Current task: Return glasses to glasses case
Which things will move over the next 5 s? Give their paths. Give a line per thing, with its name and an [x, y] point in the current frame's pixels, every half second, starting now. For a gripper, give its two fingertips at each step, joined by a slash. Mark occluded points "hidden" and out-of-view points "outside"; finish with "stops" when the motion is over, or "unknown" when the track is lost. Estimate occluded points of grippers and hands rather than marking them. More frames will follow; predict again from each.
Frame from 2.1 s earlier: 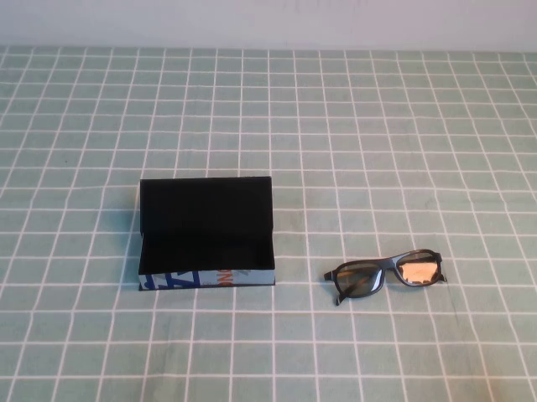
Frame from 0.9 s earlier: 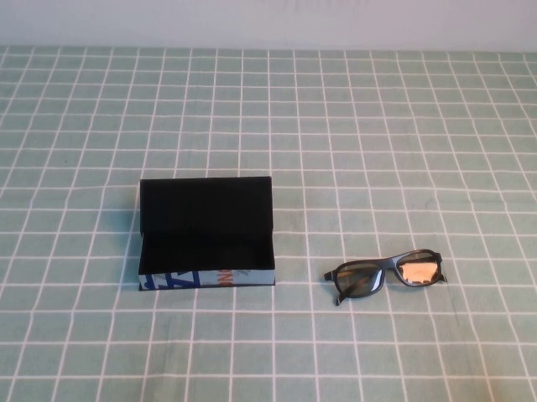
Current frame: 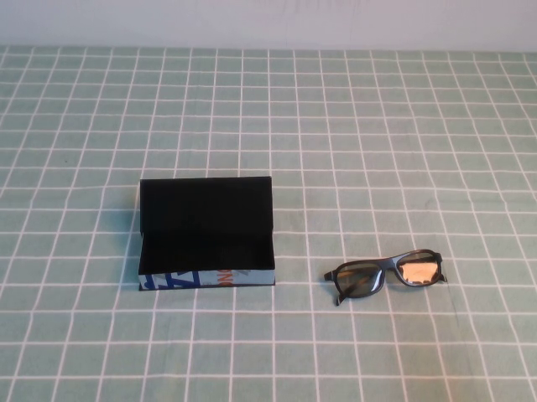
black sunglasses: [386, 275] [386, 275] [386, 275] [386, 275] [386, 275] [386, 275] [386, 275] [386, 275] [395, 271] [336, 245] [239, 223]
robot's left gripper: outside outside outside outside outside outside [32, 243]/[32, 243] [33, 253]/[33, 253] [34, 264]/[34, 264] [28, 260]/[29, 260] [23, 247]/[23, 247]
robot's right gripper: outside outside outside outside outside [423, 232]/[423, 232] [395, 268]/[397, 240] [384, 285]/[386, 254] [384, 285]/[384, 278] [339, 230]/[340, 224] [226, 225]/[227, 220]

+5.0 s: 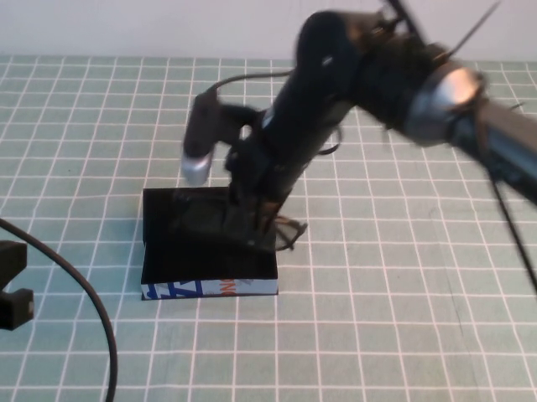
black sunglasses: [239, 223] [219, 249] [211, 261] [211, 266] [211, 266] [211, 266] [209, 266] [208, 264] [207, 260] [206, 259] hidden
black glasses case with printed side: [210, 242] [210, 242] [210, 242] [210, 242] [210, 242] [210, 242] [209, 240] [208, 239] [207, 238] [206, 249] [207, 258]
robot's left gripper: [23, 247]/[23, 247] [24, 255]/[24, 255] [23, 257]/[24, 257] [34, 263]/[34, 263] [137, 273]/[137, 273] [210, 295]/[210, 295] [195, 264]/[195, 264] [197, 269]/[197, 269] [197, 268]/[198, 268] [198, 269]/[198, 269] [204, 271]/[204, 271]
robot's right gripper: [226, 225]/[227, 220] [209, 250]/[210, 245] [206, 254]/[208, 240] [194, 193]/[195, 188] [264, 100]/[264, 100] [271, 133]/[271, 133] [268, 163]/[268, 163] [257, 179]/[257, 179] [249, 182]/[249, 182] [206, 214]/[206, 214] [205, 232]/[205, 232]

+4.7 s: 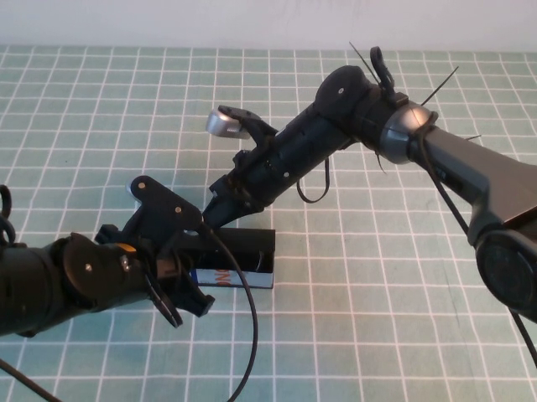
robot's left gripper: [198, 269]/[198, 269] [206, 250]/[206, 250] [191, 227]/[191, 227] [68, 330]/[68, 330] outside outside [5, 266]/[5, 266] [3, 262]/[4, 262] [4, 264]/[5, 264] outside outside
robot's right gripper: [207, 228]/[207, 228] [205, 234]/[205, 234] [202, 242]/[202, 242] [222, 117]/[222, 117] outside outside outside outside stops

